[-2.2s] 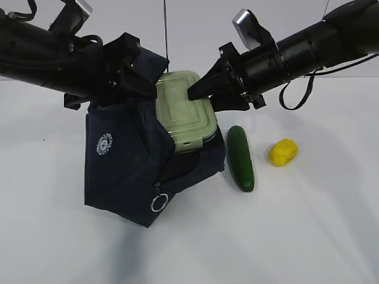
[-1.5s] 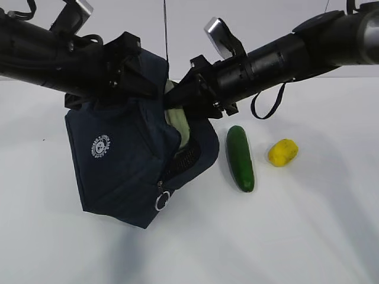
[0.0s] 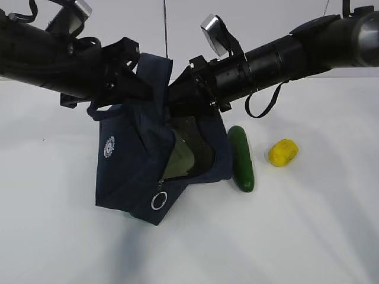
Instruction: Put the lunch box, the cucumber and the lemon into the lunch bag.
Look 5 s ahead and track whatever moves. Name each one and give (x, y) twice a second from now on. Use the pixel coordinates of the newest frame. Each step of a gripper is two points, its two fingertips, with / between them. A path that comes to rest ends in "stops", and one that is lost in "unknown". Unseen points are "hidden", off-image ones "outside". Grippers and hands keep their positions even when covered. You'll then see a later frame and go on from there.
navy lunch bag: (154, 144) (146, 144) (140, 146) stops
pale green lunch box: (169, 145) (159, 149) (149, 152) stops
green cucumber: (240, 159) (240, 159) (240, 159) (240, 159) (240, 159) (240, 159) (240, 159) (240, 159) (240, 158) (241, 148) (238, 108)
robot's left gripper: (158, 97)/(159, 97) (132, 98)/(133, 98) (116, 106)/(116, 106) stops
robot's right gripper: (154, 103)/(165, 113) (167, 89)/(179, 94) (214, 110)/(230, 112) (232, 110)/(251, 113) (229, 132)/(250, 136) (221, 138)/(247, 143) (221, 143)/(246, 147) (222, 149)/(246, 153) (225, 151)/(242, 154) (224, 138)/(240, 140) (223, 101)/(239, 103)

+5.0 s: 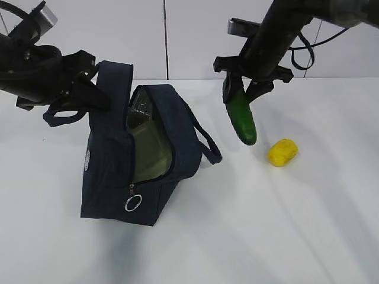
green cucumber: (239, 110) (223, 84) (235, 88) (231, 83) (218, 106) (195, 105) (172, 105) (159, 120) (159, 112) stops
robot's left gripper: (114, 108)/(115, 108) (115, 109)/(115, 109) (115, 110)/(116, 110) (117, 113)/(117, 113) (118, 117)/(118, 117) (118, 120)/(119, 120) (120, 118)/(121, 118) (122, 114)/(122, 114) (122, 111)/(122, 111) (123, 106)/(123, 106) (123, 106)/(123, 106)
robot's right gripper: (223, 103)/(239, 105) (207, 71)/(223, 76) (215, 80)/(231, 85) (213, 65)/(230, 70) (197, 87)/(213, 94) (174, 68)/(189, 80) (153, 84)/(168, 95) (145, 101)/(158, 112) (145, 92)/(159, 104) (144, 92)/(159, 104) (142, 91)/(157, 103)

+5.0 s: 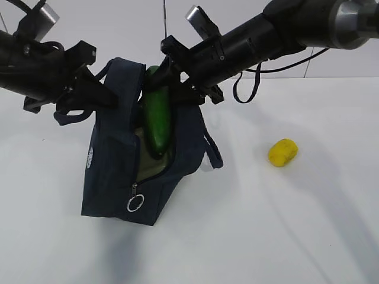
pale green lunch box: (148, 154) (149, 154) (147, 155) (145, 155) (143, 156) (141, 156) stops
robot's left gripper: (123, 106)/(123, 106) (123, 106)/(123, 106) (123, 106)/(123, 106) (121, 109)/(121, 109) (119, 112)/(119, 112) (117, 114)/(117, 113) stops
robot's right gripper: (142, 91)/(157, 103) (135, 100)/(155, 117) (135, 96)/(155, 112) (156, 87)/(178, 94) (215, 89)/(239, 89) (247, 104)/(276, 104) (267, 109)/(296, 115) (268, 124)/(296, 129) (263, 134)/(291, 140) (264, 137)/(292, 143) (268, 147)/(296, 152)

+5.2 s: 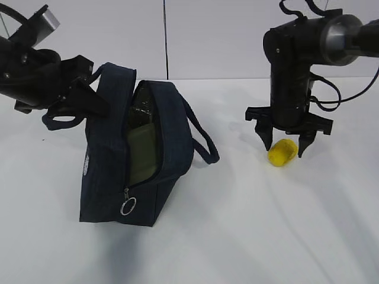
yellow lemon: (283, 152) (283, 152) (284, 153) (285, 152) (286, 152) (273, 139) (256, 122) (239, 105) (218, 75) (172, 68) (150, 83)
robot's right gripper: (270, 151)/(298, 156) (272, 154)/(299, 159) (271, 157)/(299, 162) (274, 157)/(296, 161) (275, 157)/(294, 161) (276, 155)/(295, 159) (266, 143)/(285, 145) (232, 115)/(250, 118) (207, 75)/(224, 81) (165, 71)/(182, 79) (142, 84)/(161, 91)

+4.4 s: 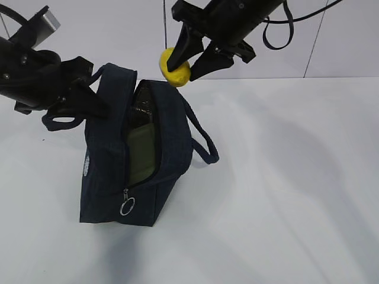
yellow lemon: (175, 67) (150, 81) (148, 103) (143, 110) (141, 113) hidden hidden hidden hidden hidden hidden
robot's right gripper: (168, 70)/(185, 78) (143, 83)/(162, 90) (140, 105)/(158, 112) (132, 112)/(150, 119) (131, 114)/(148, 121) (125, 111)/(146, 120) (156, 85)/(178, 87) (189, 114)/(212, 113) (177, 128)/(200, 131) (175, 111)/(196, 118) (176, 123)/(191, 130)

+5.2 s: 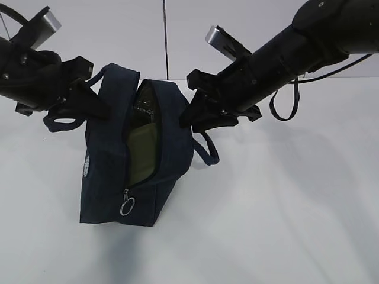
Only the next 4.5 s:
navy lunch bag: (135, 146) (135, 146) (135, 146) (137, 145) (146, 144) (176, 142) (205, 140) (223, 139) stops
pale green lunch box: (140, 156) (140, 156) (140, 156) (142, 157) (151, 156) (180, 153) (210, 151) (227, 149) stops
robot's left gripper: (116, 118)/(116, 118) (116, 117)/(116, 117) (116, 118)/(116, 117) (116, 117)/(116, 117) (127, 113)/(127, 113) (161, 102)/(162, 102) (210, 104)/(210, 104) (211, 114)/(211, 114) (208, 108)/(208, 108) (206, 109)/(206, 109)
robot's right gripper: (178, 125)/(188, 130) (175, 125)/(183, 129) (176, 130)/(179, 131) (176, 130)/(176, 130) (184, 119)/(184, 119) (221, 108)/(221, 108) (250, 96)/(250, 96) (250, 97)/(250, 97) (250, 100)/(250, 100) (247, 99)/(251, 99)

